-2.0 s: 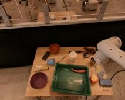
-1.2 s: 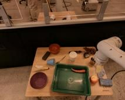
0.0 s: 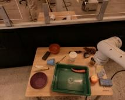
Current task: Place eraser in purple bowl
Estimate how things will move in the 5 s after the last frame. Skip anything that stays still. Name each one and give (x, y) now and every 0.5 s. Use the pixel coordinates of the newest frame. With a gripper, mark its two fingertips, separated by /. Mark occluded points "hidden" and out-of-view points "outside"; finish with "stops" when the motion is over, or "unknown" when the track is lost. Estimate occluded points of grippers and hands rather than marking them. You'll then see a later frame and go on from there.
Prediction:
robot's right gripper: (97, 73)/(93, 59) (97, 73)/(93, 59) (90, 70)/(85, 57) (76, 63)/(69, 51) (70, 60)/(62, 49) (70, 60)/(62, 49) (61, 54)/(51, 46) (52, 53)/(41, 46) (51, 53)/(40, 48) (51, 53)/(40, 48) (51, 54)/(41, 49)

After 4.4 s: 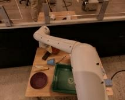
black eraser: (46, 56) (46, 56) (46, 56) (46, 56) (46, 56) (46, 56) (46, 56) (45, 56) (45, 55) (45, 56) (44, 57)
robot's right gripper: (51, 53)/(40, 48) (51, 54)/(41, 49) (51, 57)/(41, 52) (50, 58)/(41, 53) (51, 58)/(41, 54) (51, 59)/(41, 55) (48, 59)/(43, 57) (48, 59)/(43, 57) (48, 59)/(44, 57) (47, 56)/(43, 54) (46, 59)/(40, 56)

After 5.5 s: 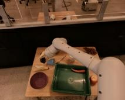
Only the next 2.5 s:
black eraser: (42, 58) (40, 61) (38, 64) (35, 70) (34, 74) (36, 76)
robot's right gripper: (45, 62)/(40, 59) (43, 61)/(42, 60) (40, 63)/(39, 63) (35, 72)/(33, 72) (38, 78)/(30, 77) (43, 78)/(30, 78)

